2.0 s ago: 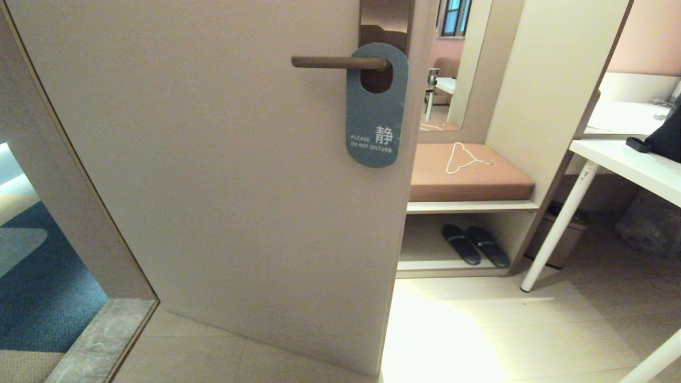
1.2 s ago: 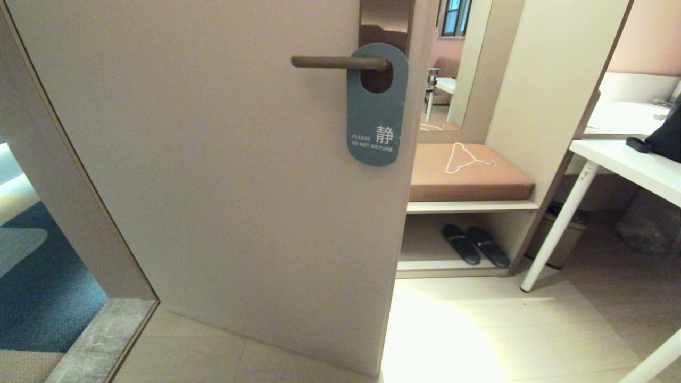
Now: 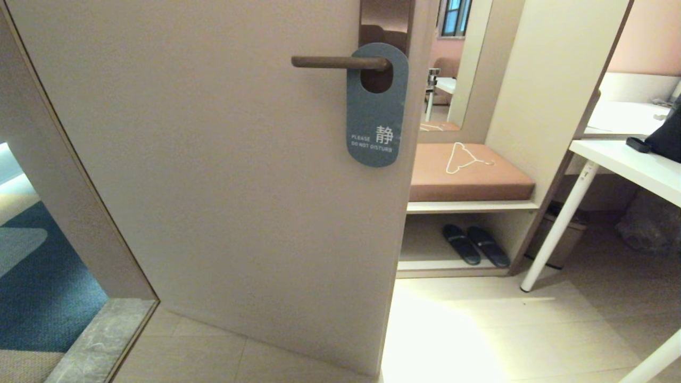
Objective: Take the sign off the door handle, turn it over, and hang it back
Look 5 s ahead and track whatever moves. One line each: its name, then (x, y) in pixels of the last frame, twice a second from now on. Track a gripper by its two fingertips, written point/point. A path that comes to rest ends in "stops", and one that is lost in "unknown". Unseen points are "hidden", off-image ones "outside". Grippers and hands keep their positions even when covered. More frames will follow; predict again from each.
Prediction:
robot's right gripper: outside (623, 162)/(623, 161) (528, 156)/(531, 144) (480, 151)/(490, 138) (423, 144)/(438, 127) (383, 129)/(408, 112) (376, 125)/(405, 108) (368, 125)/(397, 109) (359, 116)/(382, 107) (350, 115)/(371, 104) (343, 124)/(369, 107)

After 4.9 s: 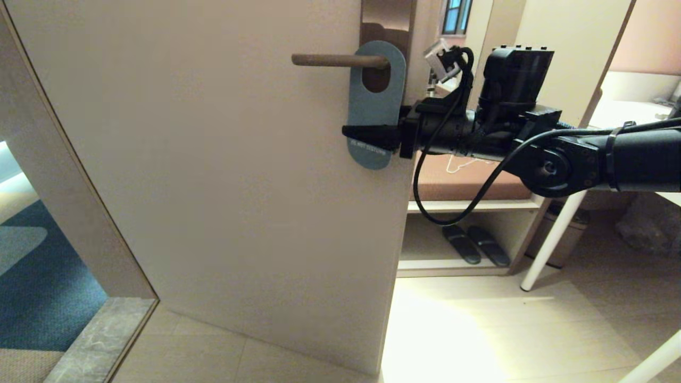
blue do-not-disturb sign: (376, 105) (383, 99) (382, 99) (384, 98) (385, 97) (383, 98) (381, 99) (382, 99) (371, 99) (358, 95) (347, 92)
robot's right gripper: (344, 126)/(369, 108) (340, 121)/(369, 103) (335, 120)/(365, 102) (339, 114)/(373, 99) (343, 117)/(378, 103) (355, 113)/(371, 106) (368, 109)/(369, 109) (370, 112)/(371, 111) (353, 110)/(354, 109) (336, 97)/(337, 96) (326, 96)/(327, 96)

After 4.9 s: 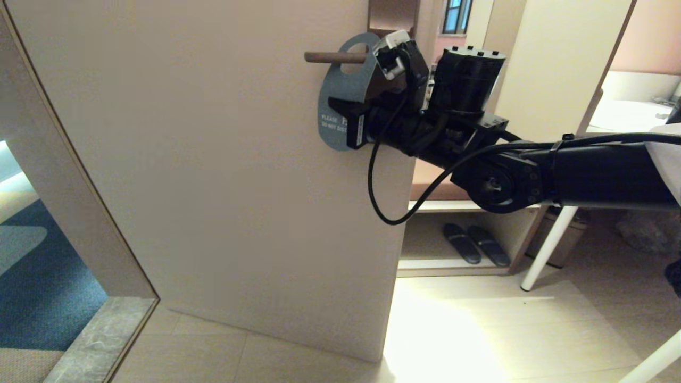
blue do-not-disturb sign: (347, 93) (344, 92) (338, 97) (333, 97) (328, 89) (324, 79) (321, 74) (315, 80) (311, 79) (309, 84) (306, 87)
robot's right gripper: (326, 96)/(328, 96) (325, 96)/(326, 96) (323, 104)/(325, 103) (327, 106)/(328, 105) (327, 96)/(328, 96) (319, 92)/(320, 91) (310, 88)/(311, 87) (297, 91)/(299, 90) (295, 89)/(297, 88) (293, 89)/(295, 89) (291, 98)/(292, 97)

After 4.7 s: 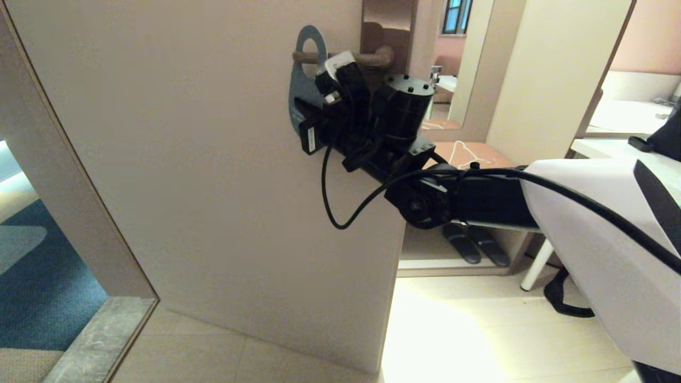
blue do-not-disturb sign: (309, 86) (305, 87) (301, 88) (297, 90) (296, 98) (294, 107) (301, 130) (355, 154) (413, 127) (393, 134) (361, 143)
robot's right gripper: (292, 96)/(294, 95) (291, 96)/(293, 96) (290, 93)/(291, 92) (285, 94)/(286, 93) (280, 96)/(282, 95) (283, 110)/(284, 109) (296, 143)/(297, 142) (350, 172)/(351, 170) (392, 148)/(393, 147) (380, 155)/(381, 154) (342, 171)/(344, 169)

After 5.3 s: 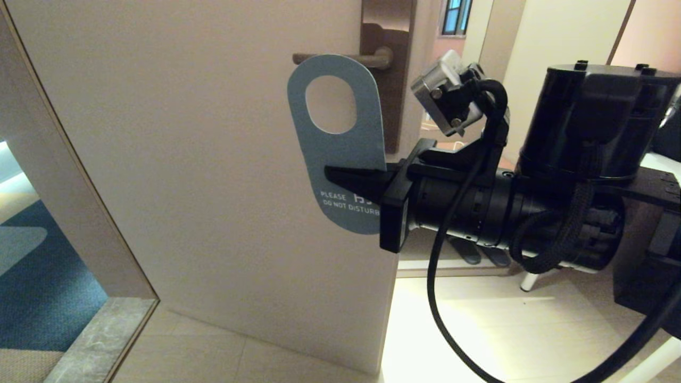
blue do-not-disturb sign: (338, 144) (308, 147) (297, 147) (288, 148) (287, 160) (280, 178) (274, 190) (268, 187) (263, 178) (263, 182) (261, 185)
robot's left gripper: outside outside (85, 315)/(85, 316) (178, 293)/(178, 294) (214, 241)/(214, 241) (221, 260)/(221, 261) (222, 259)/(221, 273) (228, 251)/(230, 273) (238, 253)/(242, 281) (239, 280)/(242, 315) (242, 264)/(247, 298)
robot's right gripper: (324, 167)/(325, 165) (294, 172)/(295, 171) (275, 177)/(276, 175) (273, 178)/(274, 176) (270, 187)/(271, 186) (263, 209)/(265, 207) (260, 221)/(261, 219) (251, 207)/(252, 206) stops

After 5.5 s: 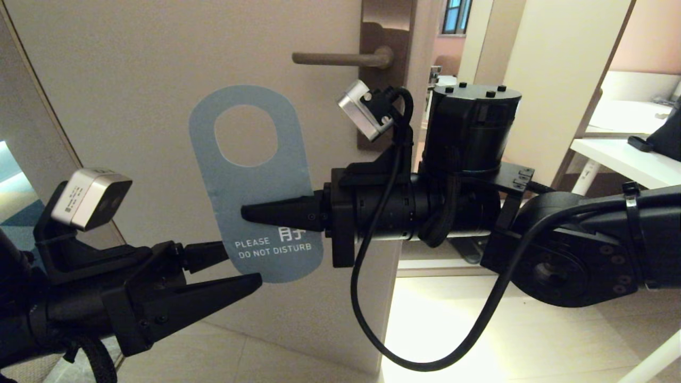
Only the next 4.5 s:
blue do-not-disturb sign: (256, 183) (234, 180) (228, 187) (226, 189) (219, 191) (214, 191) (214, 191) (214, 191) (209, 196) (202, 201)
robot's left gripper: (254, 246)/(260, 281) (264, 238)/(271, 276) (267, 239)/(275, 278) (267, 250)/(273, 290) (267, 248)/(270, 283) (269, 249)/(271, 289) (270, 242)/(271, 285) (270, 244)/(271, 288) (278, 251)/(277, 302) (274, 255)/(269, 309)
robot's right gripper: (239, 208)/(240, 207) (214, 208)/(215, 207) (210, 214)/(212, 213) (210, 215)/(211, 214) (200, 222)/(201, 220) (197, 220)/(198, 218) (196, 218)/(197, 217) (194, 219)/(195, 218) (183, 226)/(185, 225) (181, 229)/(183, 227)

